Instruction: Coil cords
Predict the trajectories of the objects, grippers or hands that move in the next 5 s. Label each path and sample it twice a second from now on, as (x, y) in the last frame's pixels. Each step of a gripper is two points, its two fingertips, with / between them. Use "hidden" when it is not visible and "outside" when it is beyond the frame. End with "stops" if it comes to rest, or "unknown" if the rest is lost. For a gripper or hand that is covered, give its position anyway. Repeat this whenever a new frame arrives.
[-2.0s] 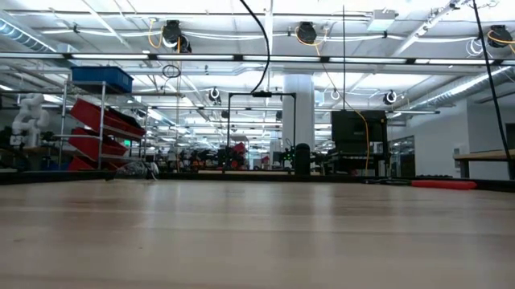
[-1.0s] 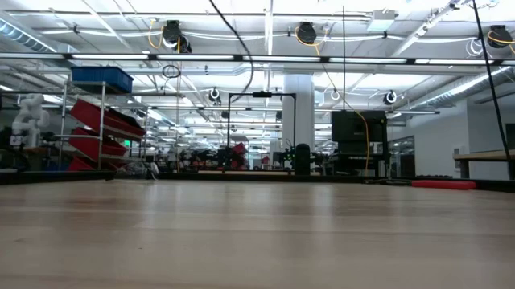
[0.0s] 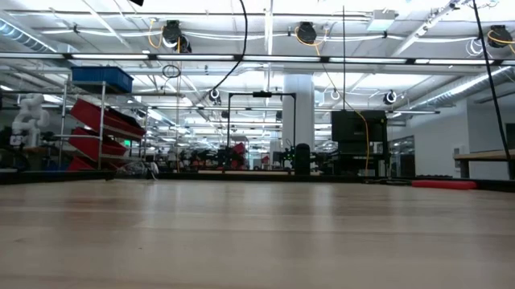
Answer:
black cord: (241, 56) (254, 59) (266, 63) (278, 74) (269, 70) (260, 65) (255, 59) (258, 54) (255, 49) (253, 55) (256, 64)
robot's right gripper: outside outside outside outside outside outside (291, 7)/(298, 15) outside/(285, 2) (277, 1)/(279, 4) (274, 10)/(274, 10) (281, 14)/(281, 14)

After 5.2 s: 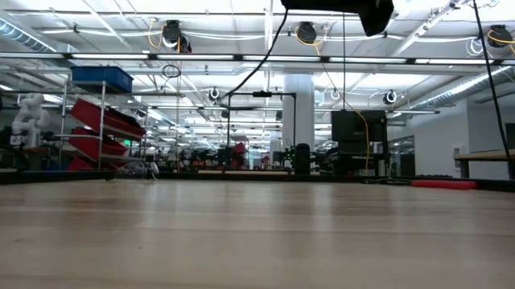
black cord: (257, 67) (212, 6) (274, 37) (237, 27) (210, 21) (201, 15) hidden hidden hidden hidden (243, 2)
robot's right gripper: (286, 3)/(286, 3) outside outside outside outside outside outside outside outside outside (225, 9)/(225, 18)

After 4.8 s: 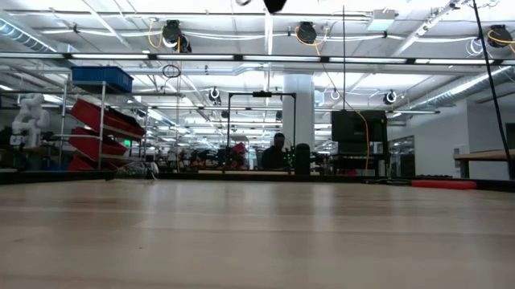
black cord: (243, 2) hidden (247, 24) (254, 50) (258, 52) (237, 60) (222, 67) (231, 60) (227, 69) (220, 74) (220, 71)
robot's right gripper: outside (249, 71)/(249, 77) (308, 50)/(310, 56) outside (270, 61)/(285, 66) (244, 76)/(260, 81) (247, 65)/(263, 72) (258, 115)/(274, 119) (244, 68)/(260, 77) (230, 63)/(246, 74) (228, 71)/(243, 80)

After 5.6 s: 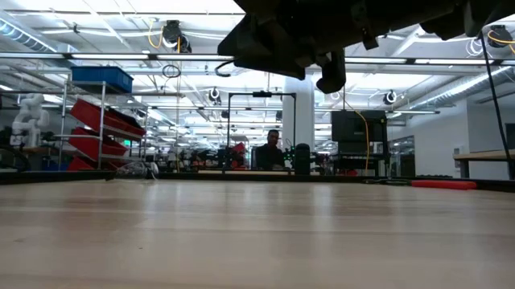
black cord: (219, 67) (206, 70) (206, 65) (208, 78) (211, 96) hidden hidden hidden hidden hidden hidden
robot's right gripper: (224, 52)/(236, 61) (229, 55)/(237, 60) (233, 52)/(241, 58) (233, 55)/(241, 60) (245, 56)/(245, 56) outside outside outside outside outside outside

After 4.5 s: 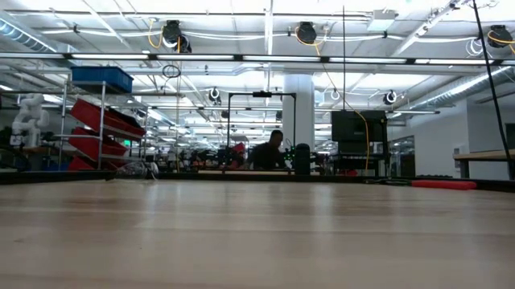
black cord: hidden hidden hidden hidden hidden hidden (167, 20) (212, 59) (266, 39) (242, 61) (216, 76)

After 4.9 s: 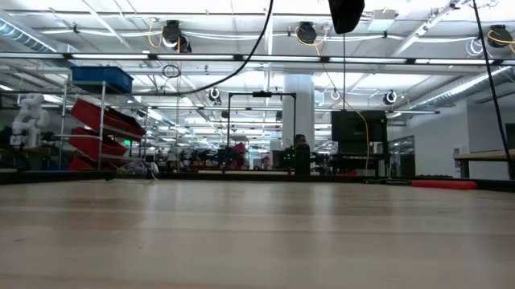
black cord: (224, 79) (195, 57) (201, 22) hidden hidden hidden (237, 101) (253, 82) (275, 76) (272, 80) (270, 77)
robot's right gripper: outside outside outside outside outside outside outside (315, 67)/(317, 73) (267, 110)/(272, 114) (252, 116)/(258, 120) (250, 115)/(256, 118)

